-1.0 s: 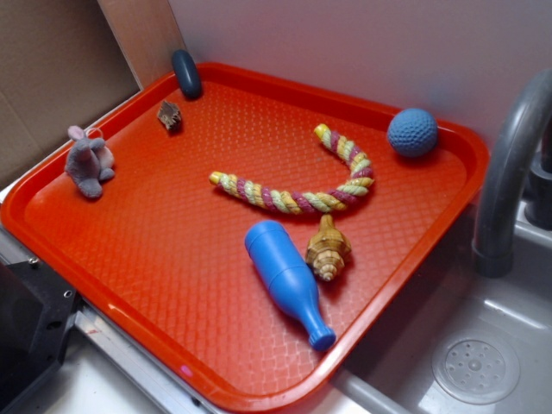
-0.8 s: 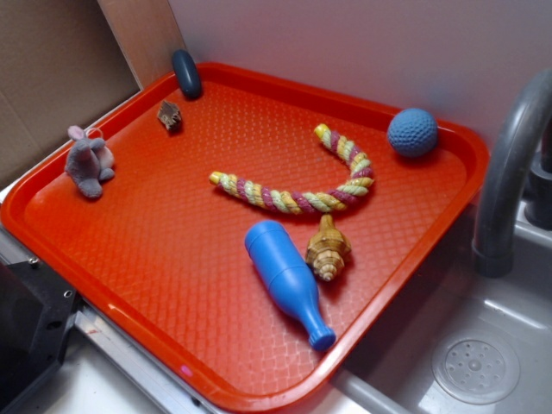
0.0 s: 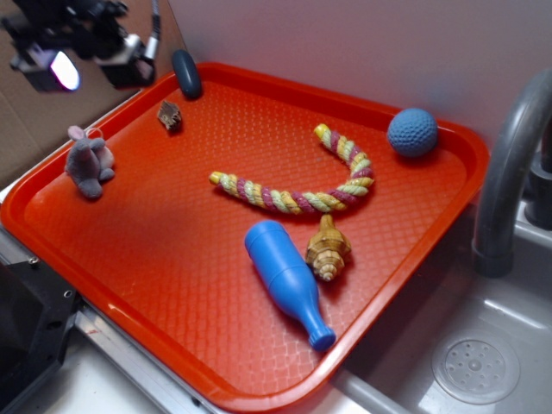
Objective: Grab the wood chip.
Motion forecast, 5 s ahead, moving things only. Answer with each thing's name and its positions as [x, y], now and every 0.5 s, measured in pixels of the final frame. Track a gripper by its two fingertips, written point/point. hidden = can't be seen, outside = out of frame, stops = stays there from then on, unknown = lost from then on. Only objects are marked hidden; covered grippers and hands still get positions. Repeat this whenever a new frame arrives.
brown wood chip: [170, 116] [170, 116] [170, 116] [170, 116] [170, 116] [170, 116] [171, 114] [174, 112] [178, 109] [188, 105] [189, 104]
robot's right gripper: [78, 77]/[139, 73] [91, 87]/[152, 79] [102, 96]/[162, 89] [125, 105]/[180, 97] [134, 109]/[188, 101] [147, 111]/[200, 103] [155, 116]/[209, 107] [159, 121]/[212, 115] [163, 118]/[215, 112] [170, 116]/[207, 111] [174, 115]/[200, 112]

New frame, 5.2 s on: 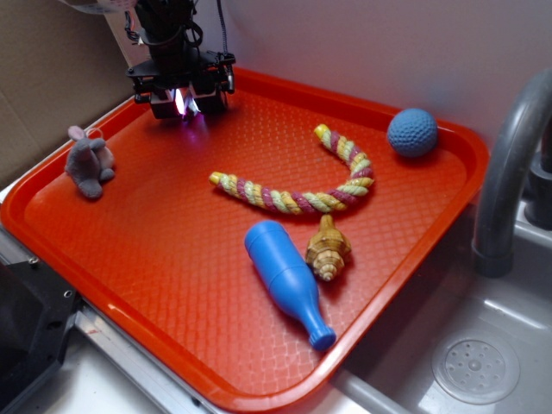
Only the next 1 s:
brown wood chip: [189, 104] [163, 105] [101, 76]
robot's right gripper: [174, 115]/[199, 112] [156, 120]/[181, 118] [111, 86]/[137, 84]

